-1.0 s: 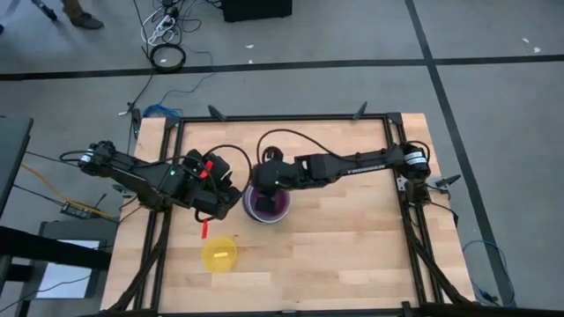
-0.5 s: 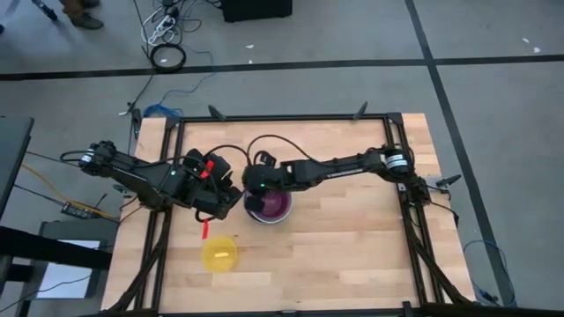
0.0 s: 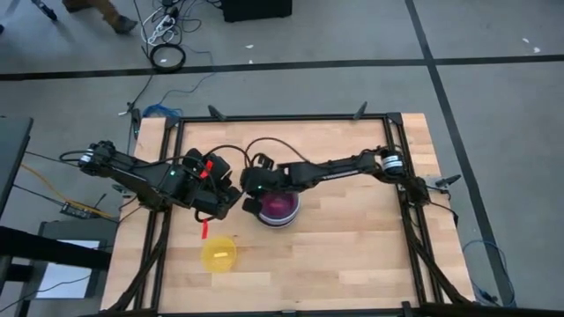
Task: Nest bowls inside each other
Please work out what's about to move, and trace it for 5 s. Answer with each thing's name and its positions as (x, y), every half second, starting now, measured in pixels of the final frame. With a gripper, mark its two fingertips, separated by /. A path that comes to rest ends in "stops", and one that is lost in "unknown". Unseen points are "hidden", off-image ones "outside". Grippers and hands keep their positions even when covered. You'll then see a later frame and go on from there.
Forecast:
yellow translucent bowl: (219, 254) (219, 254) (219, 254) (219, 254) (228, 242) (243, 223) (258, 206) (271, 192) (275, 196) stops
robot's left gripper: (224, 164)/(231, 171) (212, 196)/(217, 204) (210, 232)/(211, 241) (212, 239)/(214, 248) (213, 241)/(214, 246) (233, 230)/(233, 230) (262, 178)/(262, 178) (268, 178)/(268, 178) (268, 183)/(270, 188) (269, 175)/(271, 182) (278, 167)/(277, 177)
robot's right gripper: (243, 187)/(244, 183) (297, 164)/(299, 160) (324, 178)/(326, 174) (324, 180)/(326, 175) (324, 180)/(326, 175) (324, 179)/(326, 175) (326, 179)/(328, 174) (329, 179)/(331, 175) (329, 179)/(331, 175) (323, 166)/(325, 162) (286, 181)/(287, 176)

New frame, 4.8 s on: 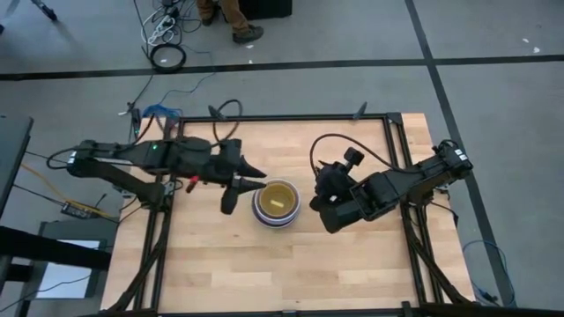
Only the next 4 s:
robot's left gripper: (265, 177)/(265, 186) (262, 138)/(261, 148) (221, 147)/(221, 157) (231, 178)/(229, 187) (233, 191)/(232, 199) (233, 186)/(233, 194) stops
robot's right gripper: (317, 166)/(320, 163) (284, 172)/(283, 167) (362, 165)/(360, 159) (362, 178)/(361, 173) (352, 192)/(351, 188) stops

